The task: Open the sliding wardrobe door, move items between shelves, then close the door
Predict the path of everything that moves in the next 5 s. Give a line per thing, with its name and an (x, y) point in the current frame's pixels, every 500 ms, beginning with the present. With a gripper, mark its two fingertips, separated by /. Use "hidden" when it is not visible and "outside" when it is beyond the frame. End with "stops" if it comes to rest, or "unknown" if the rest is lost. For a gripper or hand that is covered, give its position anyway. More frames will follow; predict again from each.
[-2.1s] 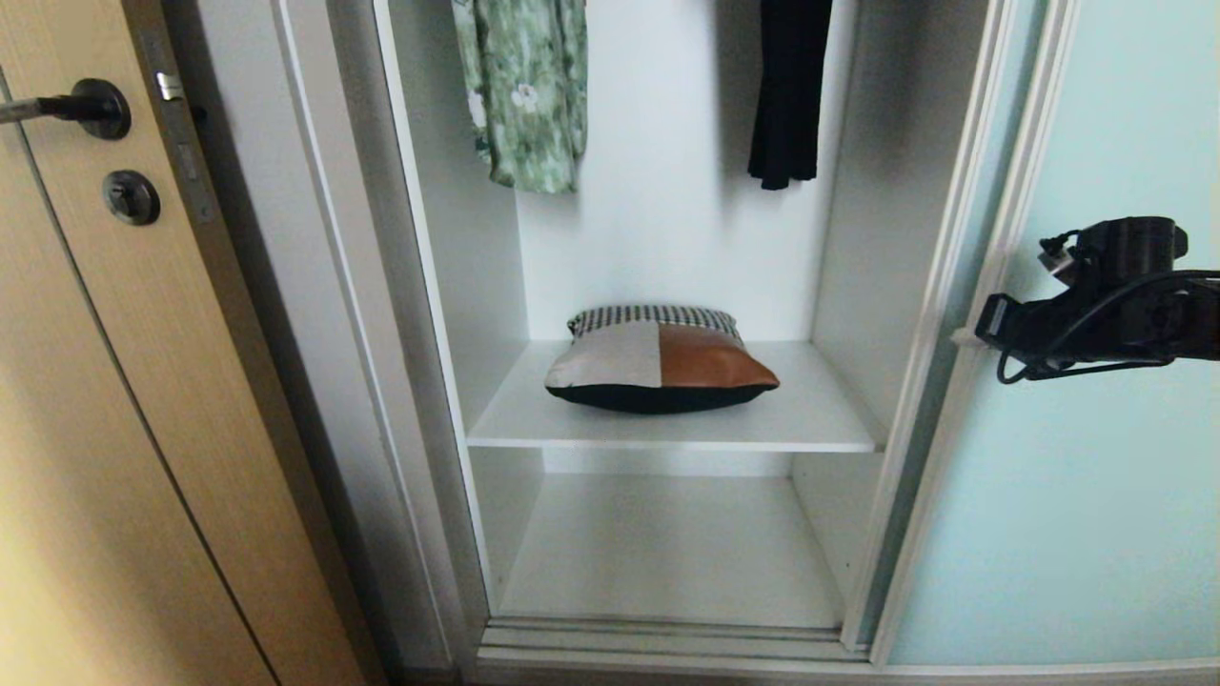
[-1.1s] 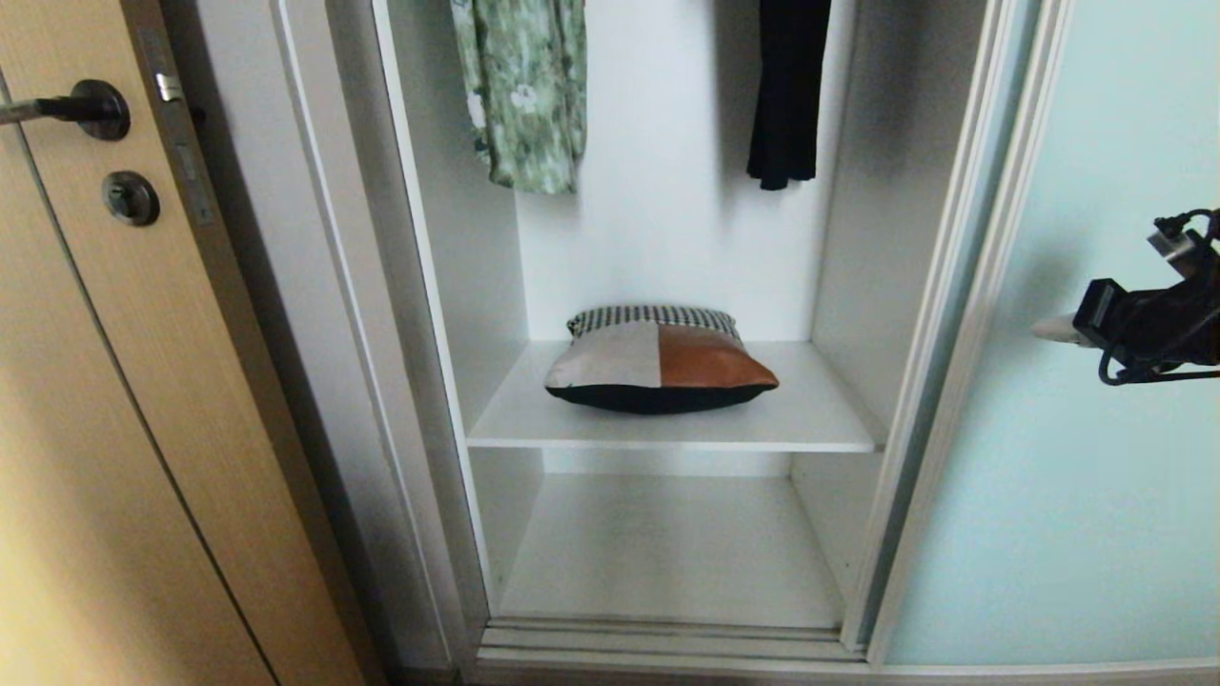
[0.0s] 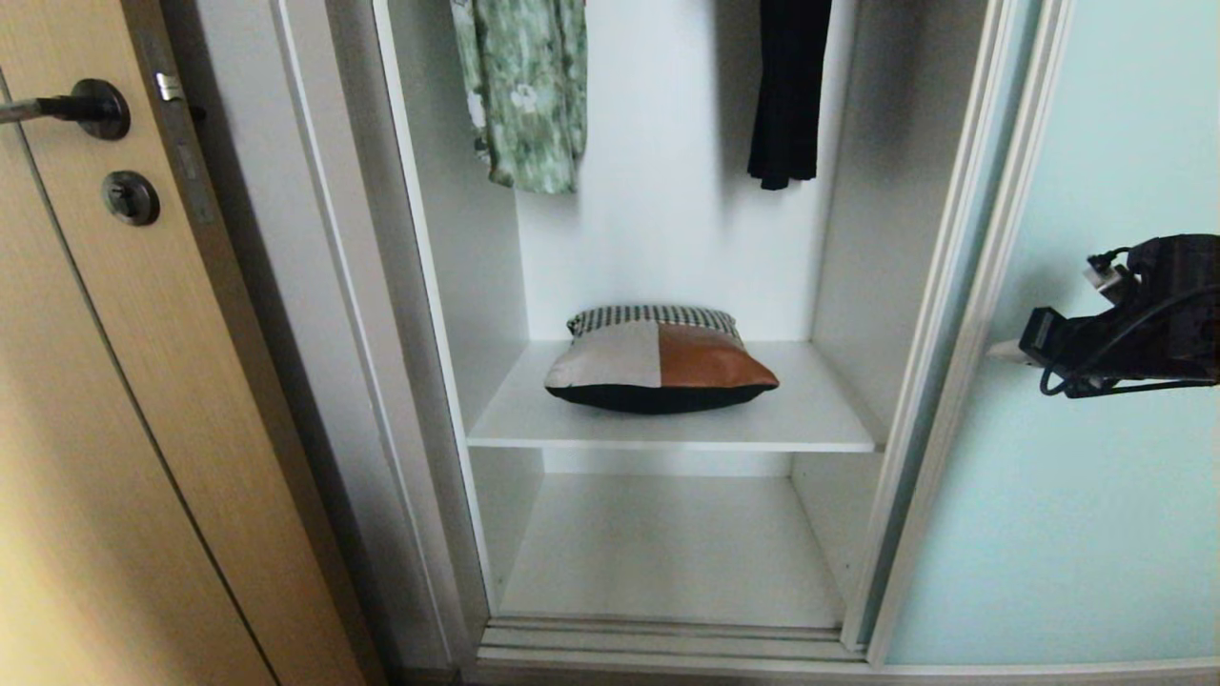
light blue sliding wardrobe door: (1087, 362) (1086, 362) (1085, 362) (1074, 359) (1046, 351) (1015, 343) (985, 335) (955, 326) (946, 324) (938, 322) (932, 320)
robot's right gripper: (991, 347)/(992, 348) (985, 351)/(986, 352) (975, 351)/(976, 352) (946, 352)/(947, 353) (886, 348)/(887, 348) (840, 359)/(841, 360) (873, 363)/(874, 363) (926, 359)/(928, 360) (969, 369)/(970, 370) (1136, 356)/(1138, 357) outside

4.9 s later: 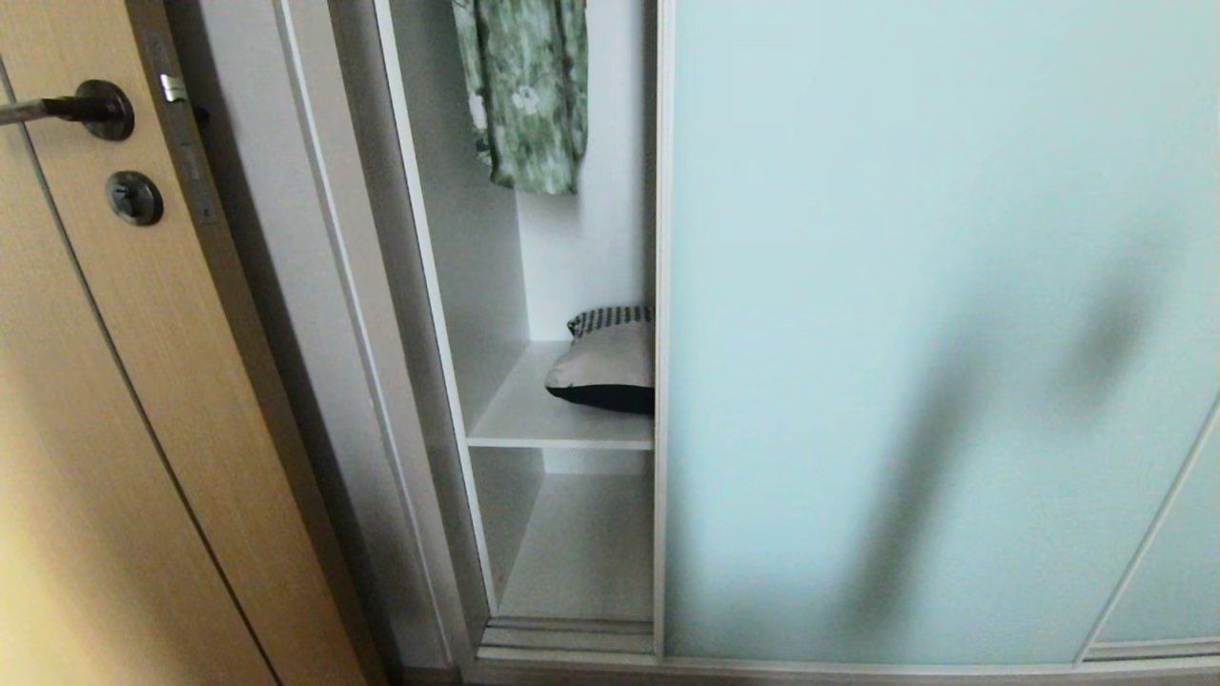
robot's right gripper: outside outside outside outside (1206, 419)/(1207, 420) outside (1214, 422)/(1215, 423) (1177, 422)/(1178, 423) (1143, 414)/(1144, 415) (1116, 406)/(1117, 407) (1109, 409)/(1110, 410)

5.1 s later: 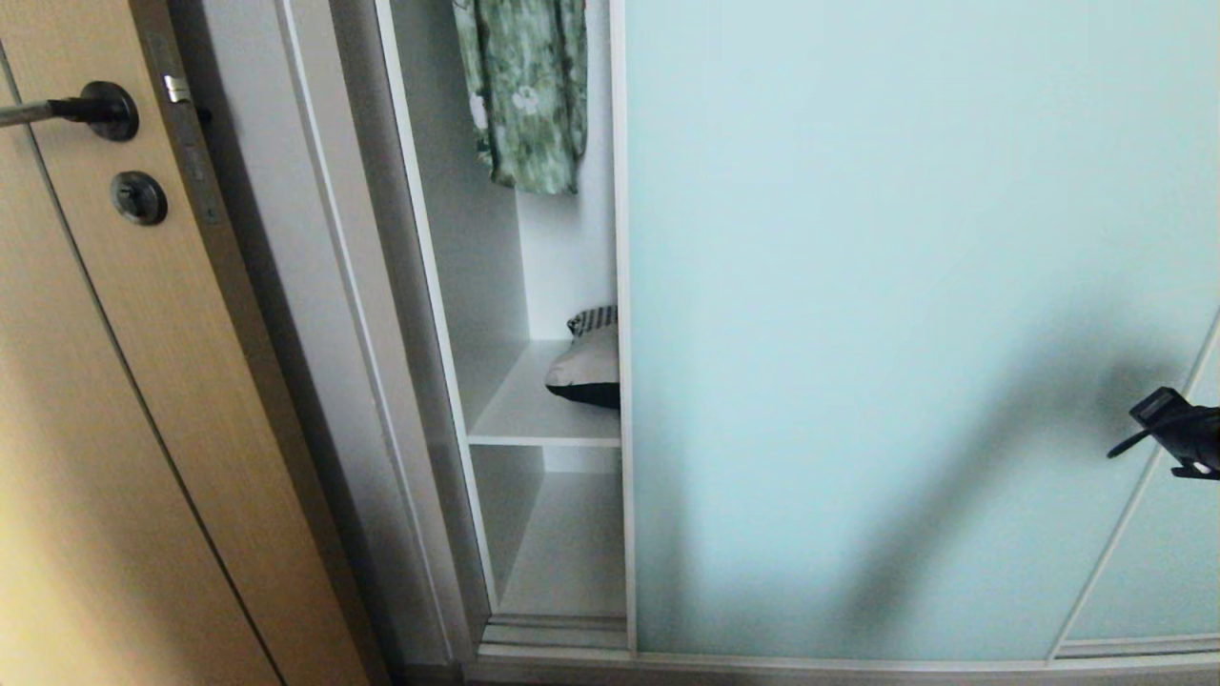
robot's right gripper: (1110, 411)/(1111, 412) (1139, 414)/(1140, 415) (1212, 393)/(1214, 394) (1192, 406)/(1192, 407) (1156, 409)/(1156, 410) (1134, 410)/(1135, 411) (1112, 407)/(1113, 408) (1093, 408)/(1094, 409) (1123, 397)/(1124, 398) (1173, 386)/(1174, 387) (1155, 390)/(1156, 391)

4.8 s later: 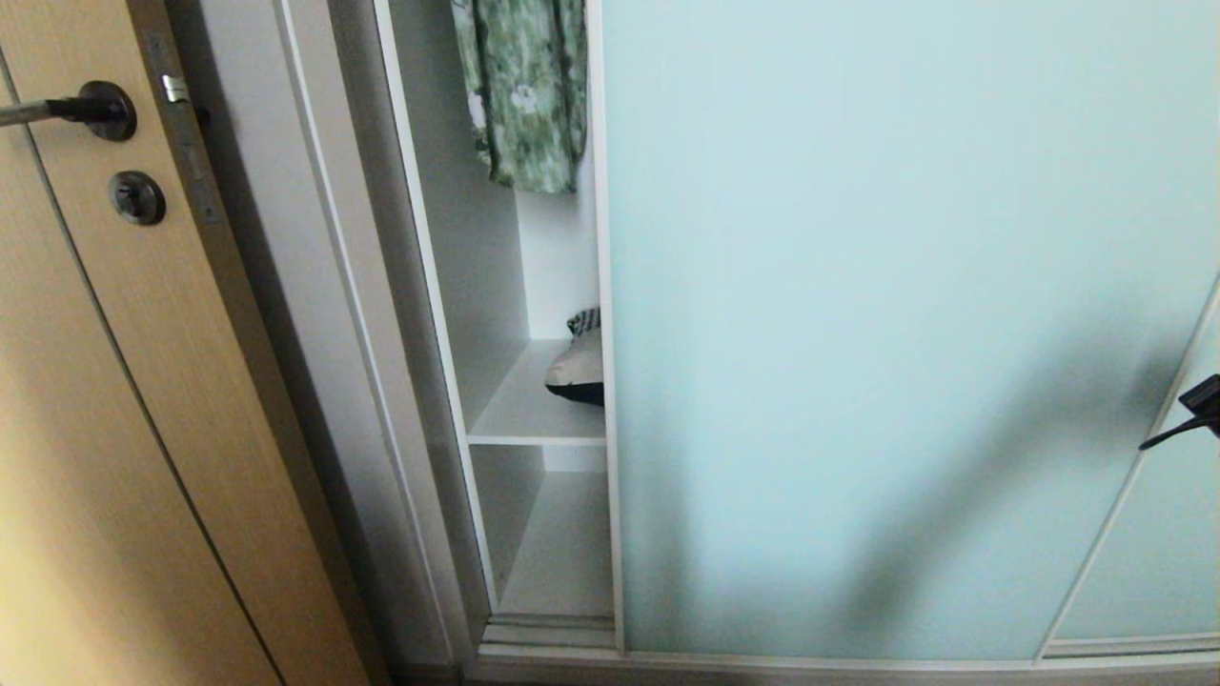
light blue sliding wardrobe door: (898, 314) (897, 314) (889, 314) (863, 309) (827, 306) (800, 303) (787, 303) stops
robot's right gripper: (1164, 392)/(1166, 393) (1139, 400)/(1140, 401) (1125, 397)/(1126, 397) (1106, 400)/(1107, 402) (1093, 395)/(1094, 396) (1062, 390)/(1063, 391) (1033, 387)/(1034, 388) (1021, 383)/(1022, 383) (1074, 379)/(1075, 380) (1072, 377)/(1073, 378) (1031, 376)/(1032, 377)

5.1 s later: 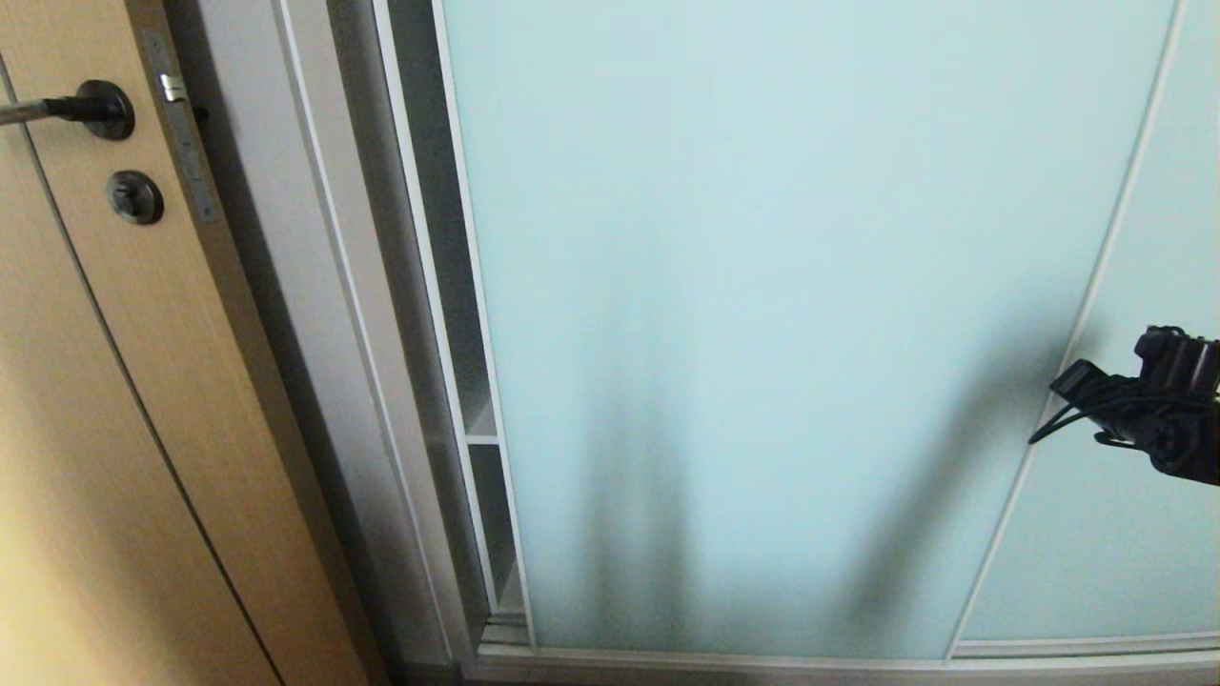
light blue sliding wardrobe door: (778, 303) (753, 303) (722, 303) (710, 303) stops
robot's right gripper: (1028, 376)/(1029, 377) (1014, 381)/(1015, 382) (1031, 375)/(1032, 376) (1125, 356)/(1127, 357) outside outside outside stops

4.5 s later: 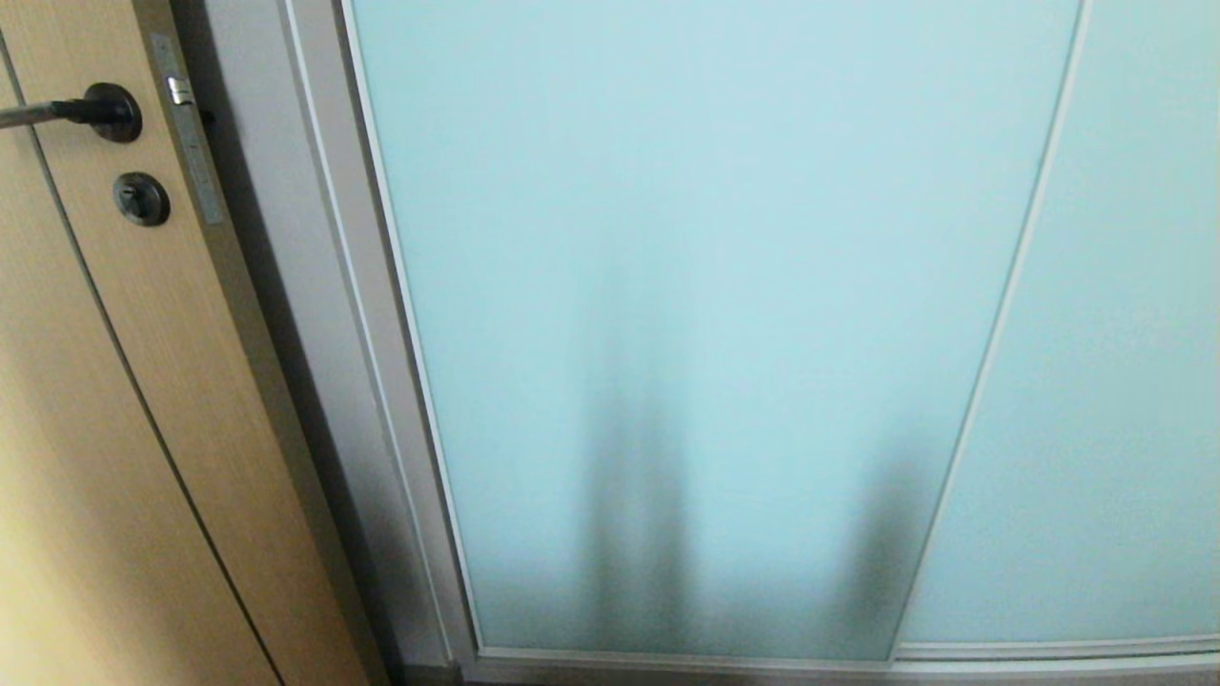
light blue sliding wardrobe door: (707, 303) (707, 303) (707, 303) (707, 303) (707, 303) (707, 303) (707, 303) (707, 303) (710, 303) (714, 303) (735, 303)
robot's left gripper: outside outside outside (113, 113)/(115, 113) (257, 163)/(259, 163) (316, 190)/(318, 190) (346, 202)/(348, 202) (360, 209)/(362, 209) (371, 213)/(372, 213) (379, 213)/(381, 213) (408, 205)/(410, 205)

